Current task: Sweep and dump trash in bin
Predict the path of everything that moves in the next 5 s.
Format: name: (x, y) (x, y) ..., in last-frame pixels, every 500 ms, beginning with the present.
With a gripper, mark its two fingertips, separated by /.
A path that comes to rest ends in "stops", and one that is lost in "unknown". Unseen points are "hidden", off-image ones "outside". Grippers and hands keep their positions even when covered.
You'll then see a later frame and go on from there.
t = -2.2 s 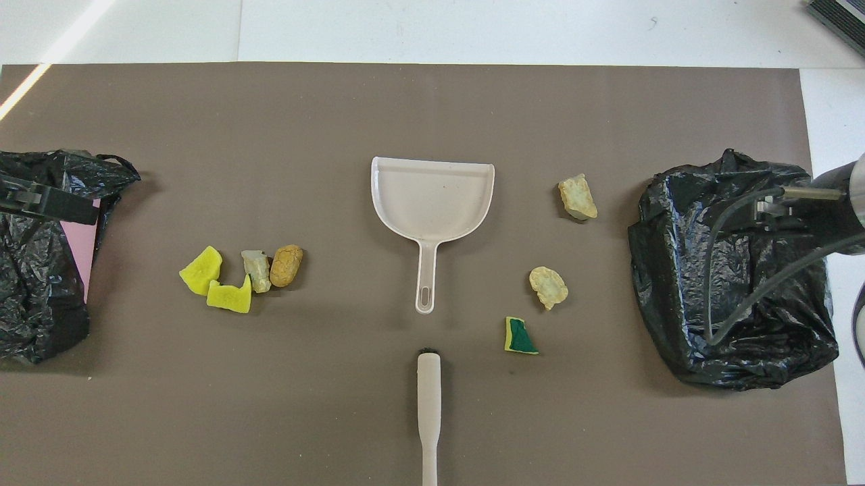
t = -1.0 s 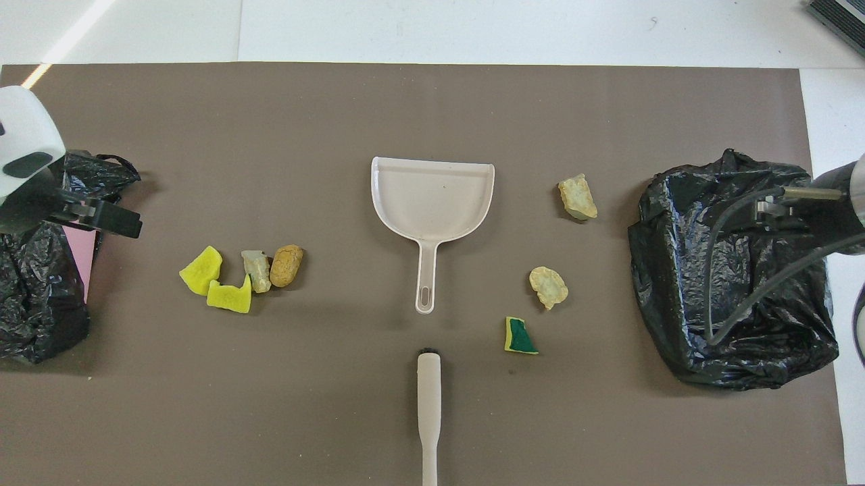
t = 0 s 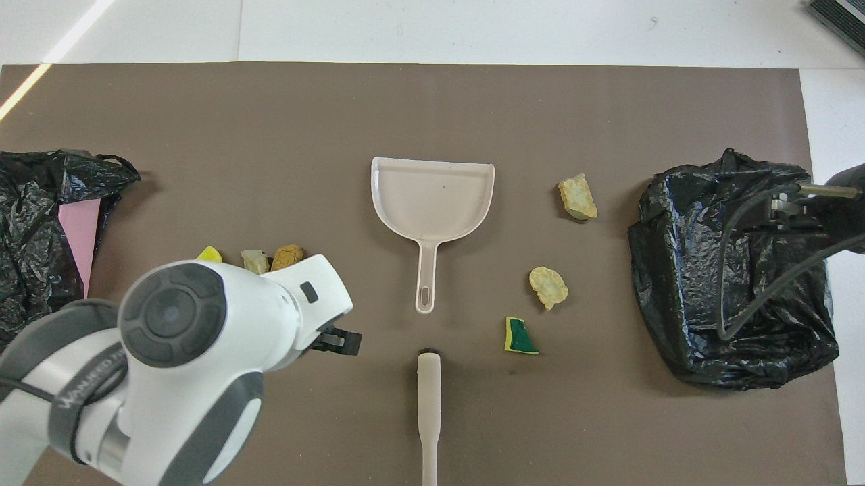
beige dustpan: (431, 213) (431, 213) (431, 213) (431, 213) (431, 213) (437, 213) (441, 207) (430, 200) (433, 217) (441, 249) (435, 269)
beige hand brush: (428, 425) (428, 425) (428, 425) (428, 425) (386, 403) (315, 364) (237, 317) (165, 317) (157, 325) (210, 327) (250, 312)
yellow sponge piece: (201, 270) (201, 270) (201, 270) (201, 270) (201, 270) (201, 270) (201, 270) (201, 270) (207, 271) (233, 271) (274, 260)
notched yellow sponge piece: hidden (230, 296) (230, 296) (230, 296) (230, 296) (230, 296) (230, 296) (230, 296) (230, 296) (250, 296) (284, 284)
pale oblong bread scrap: (257, 270) (257, 270) (257, 270) (257, 270) (257, 270) (257, 270) (257, 270) (257, 270) (257, 270) (273, 267) (306, 256)
brown nugget: (286, 265) (286, 265) (286, 265) (286, 265) (286, 265) (286, 265) (286, 265) (286, 265) (286, 265) (300, 261) (332, 253)
robot's left gripper: (373, 357)/(315, 344) (438, 428)/(384, 419) (461, 483)/(409, 473) (448, 474)/(416, 471) (394, 426)/(380, 428) (320, 385)/(305, 387) (235, 332)/(219, 336) (142, 327)/(126, 330) (157, 351)/(142, 355) (234, 350)/(221, 355) (268, 331)/(255, 336)
robot's right gripper: (801, 242)/(722, 232) (710, 236)/(637, 229) (544, 231)/(484, 224) (457, 254)/(404, 246) (451, 261)/(402, 254) (441, 264)/(416, 260) (442, 251)/(425, 249) (472, 246)/(454, 253) (503, 234)/(494, 249) (505, 244)/(504, 261) (490, 255)/(490, 272)

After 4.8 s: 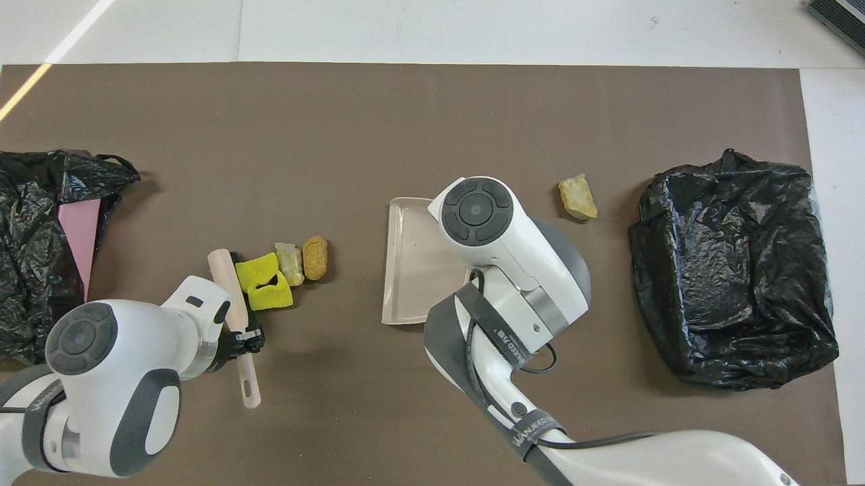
beige dustpan: (441, 262) (433, 271) (432, 273) (432, 273) (433, 273) (449, 263) (523, 242) (649, 244) (759, 258) (784, 287) (780, 289)
beige hand brush: (235, 324) (272, 303) (326, 300) (364, 302) (327, 282) (321, 295) (352, 336) (367, 376) (376, 397) stops
yellow sponge piece: (255, 270) (298, 254) (354, 250) (399, 251) (394, 247) (408, 237) (478, 215) (602, 219) (713, 234) (738, 265) (721, 276)
notched yellow sponge piece: (270, 294) (306, 278) (360, 275) (407, 280) (399, 274) (415, 265) (489, 245) (616, 249) (728, 265) (755, 295) (742, 304)
pale oblong bread scrap: (289, 263) (329, 252) (382, 249) (425, 251) (424, 251) (440, 241) (513, 216) (639, 216) (752, 230) (773, 256) (757, 263)
brown nugget: (315, 258) (354, 251) (381, 250) hidden hidden hidden (539, 221) (667, 221) (780, 236) (807, 259) (791, 258)
robot's left gripper: (257, 342)/(244, 347) (273, 323)/(260, 326) (342, 322)/(329, 323) (384, 327)/(371, 329) (340, 300)/(328, 303) (329, 309)/(316, 312) (372, 361)/(358, 364) (386, 420)/(372, 423) (395, 411)/(358, 419) (365, 343)/(314, 353) (301, 257)/(250, 267)
robot's right gripper: (495, 252)/(494, 269) (488, 259)/(488, 275) (489, 260)/(489, 277) (489, 260)/(489, 277) (488, 260)/(489, 277) (499, 250)/(499, 267) (583, 219)/(584, 238) (720, 213)/(723, 233) (846, 238)/(850, 258) outside outside

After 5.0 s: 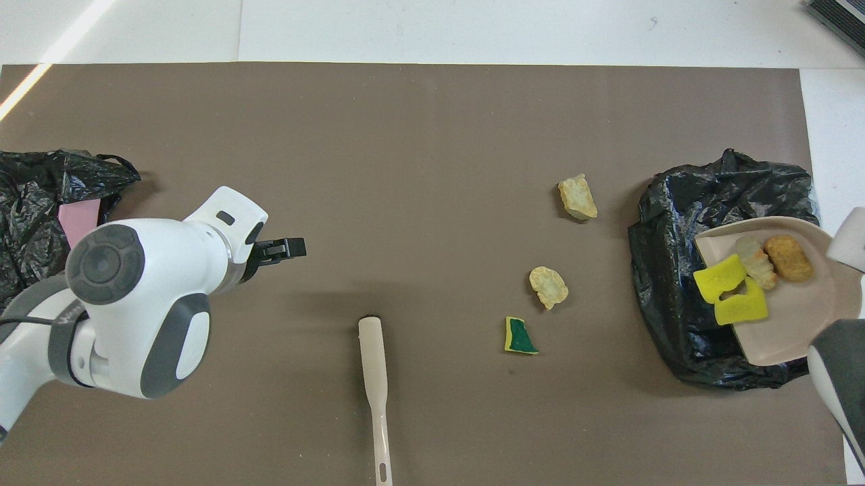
beige dustpan: (780, 289) (795, 280) (824, 280) (815, 265) (713, 230) (551, 204) (457, 174) (396, 196) (378, 200) (372, 210) (372, 212)
yellow sponge piece: (719, 277) (698, 279) (698, 285) stops
notched yellow sponge piece: (741, 305) (721, 305) (722, 310) stops
pale oblong bread scrap: (755, 263) (725, 259) (722, 257) (720, 257) hidden (720, 257) stops
brown nugget: (789, 258) (758, 263) (760, 273) (761, 279) hidden (766, 281) stops
robot's left gripper: (296, 250)/(244, 260) (235, 209)/(177, 217) (182, 204)/(118, 209) (134, 219)/(63, 218) (130, 221)/(57, 217) (110, 219)/(36, 219) stops
robot's right gripper: outside outside outside outside (840, 211)/(839, 236) (638, 217)/(627, 237) (507, 225)/(490, 236) (407, 254)/(390, 256) (384, 252)/(367, 252) (382, 256)/(365, 257) (392, 250)/(355, 249)

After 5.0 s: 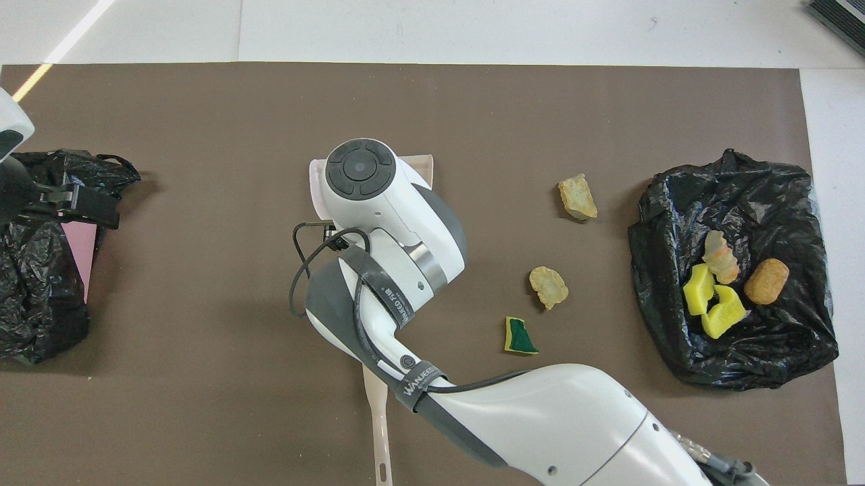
beige dustpan: (372, 212) (372, 212) (372, 212) (372, 212) (372, 212) (372, 212) (372, 207) (339, 175) (302, 179) (292, 229) (315, 283)
beige hand brush: (376, 397) (376, 397) (376, 397) (376, 397) (376, 397) (376, 397) (379, 397) (386, 390) (418, 382) (489, 381) (545, 388)
robot's left gripper: (109, 219)/(35, 219) (112, 219)/(38, 218) (176, 207)/(106, 202) (309, 216)/(249, 212) (380, 242)/(328, 240) (396, 267)/(349, 264) (378, 267)/(360, 266) (330, 238)/(312, 235) (250, 244)/(234, 233) (208, 264)/(199, 248) (241, 310)/(240, 292)
robot's right gripper: (392, 250)/(356, 250) (413, 296)/(355, 297) (416, 377)/(356, 381) (411, 429)/(356, 437) (409, 442)/(359, 450) (408, 445)/(367, 451) (398, 445)/(379, 448) (399, 438)/(384, 440) (419, 431)/(404, 431) (495, 437)/(479, 435) (561, 439)/(545, 434)

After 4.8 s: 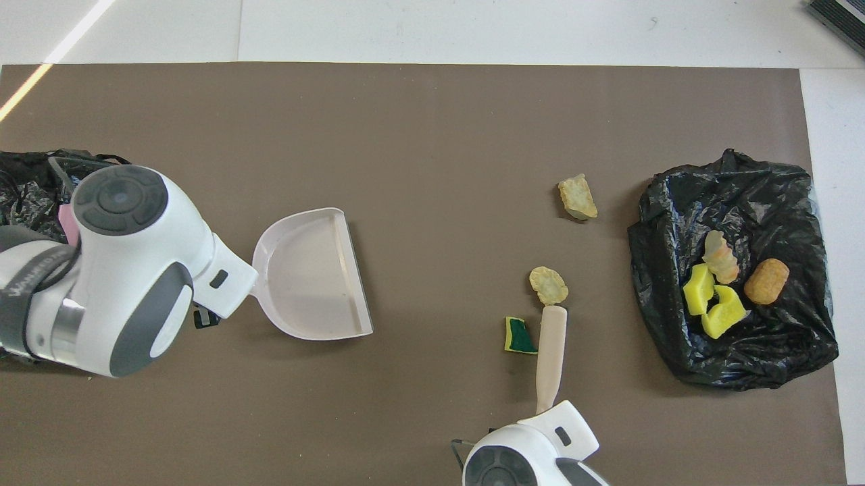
beige dustpan: (300, 277) (344, 295) (376, 307) (378, 302) (374, 291) (370, 285) (371, 284) (373, 282) stops
beige hand brush: (546, 389) (544, 386) (524, 381) (461, 375) (431, 379) (480, 367) (556, 335) (567, 325) (514, 339) (452, 350) (454, 327)
green and yellow sponge piece: (519, 337) (519, 337) (505, 333) (443, 322) (371, 324) (361, 319) (362, 318) stops
pale round bread scrap: (547, 286) (547, 286) (544, 285) (537, 282) (537, 282) (537, 282) (537, 282) (535, 283) (483, 299) (424, 313) (416, 311)
robot's left gripper: (212, 297)/(209, 279) (278, 318)/(277, 299) (300, 326)/(298, 308) (305, 321)/(302, 304) (299, 312)/(297, 295) (293, 309)/(290, 291) (294, 309)/(290, 292) (296, 310)/(292, 293) (298, 311)/(294, 294) stops
robot's right gripper: (544, 444)/(528, 440) (566, 436)/(551, 430) (513, 427)/(499, 421) (452, 426)/(437, 423) (429, 434)/(413, 434) (487, 422)/(471, 422) (569, 379)/(553, 377) (579, 369)/(564, 368) (528, 384)/(513, 384) (461, 404)/(446, 405) (437, 395)/(421, 395)

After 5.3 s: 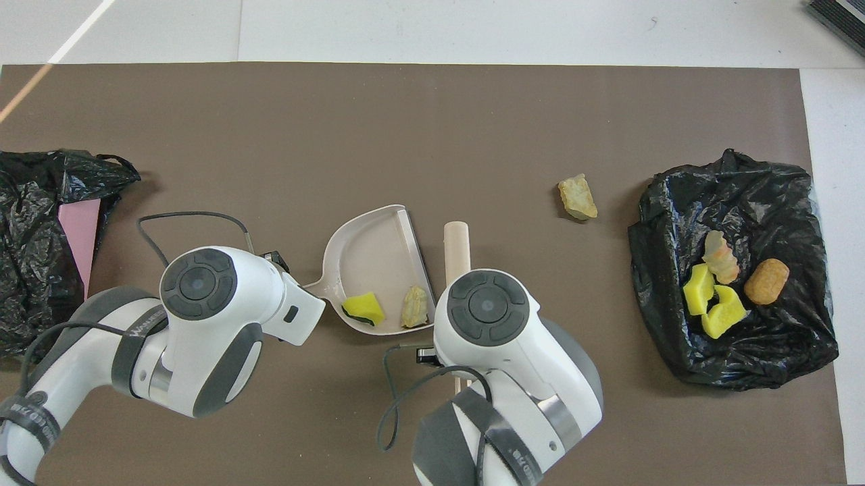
beige dustpan: (369, 273) (364, 258) (358, 247) (353, 242) (360, 270) (376, 284) (389, 280) (373, 260) (341, 236) (290, 215) (243, 201)
beige hand brush: (459, 309) (552, 233) (580, 206) (597, 192) (556, 221) (498, 272) (440, 316) (430, 335) (428, 350) (428, 385) (432, 412)
green and yellow sponge piece: (364, 309) (357, 293) (352, 284) (349, 279) (353, 304) (370, 318) (383, 312) (363, 291) (329, 273) (273, 255) (223, 244)
pale round bread scrap: (414, 308) (408, 292) (399, 282) (392, 277) (395, 303) (409, 317) hidden (381, 283) (364, 274) (312, 258) (265, 248)
angular bread chunk: (577, 197) hidden hidden (573, 199) (536, 220) (473, 253) (426, 264) (378, 253) (336, 236) (285, 216) (239, 203)
robot's left gripper: (295, 304)/(291, 287) (287, 290)/(283, 273) (275, 275)/(269, 259) (276, 278)/(271, 261) (283, 306)/(277, 289) (301, 320)/(295, 304) (319, 314)/(314, 297) (310, 292)/(305, 275) (264, 266)/(259, 250) (202, 246)/(198, 228) (107, 229)/(105, 209)
robot's right gripper: (466, 364)/(450, 364) (564, 278)/(548, 278) (620, 240)/(604, 244) (632, 238)/(617, 242) (581, 271)/(567, 274) (512, 318)/(497, 319) (442, 369)/(427, 368) (432, 393)/(416, 391) (431, 400)/(415, 399) (435, 450)/(419, 450) (441, 475)/(426, 475)

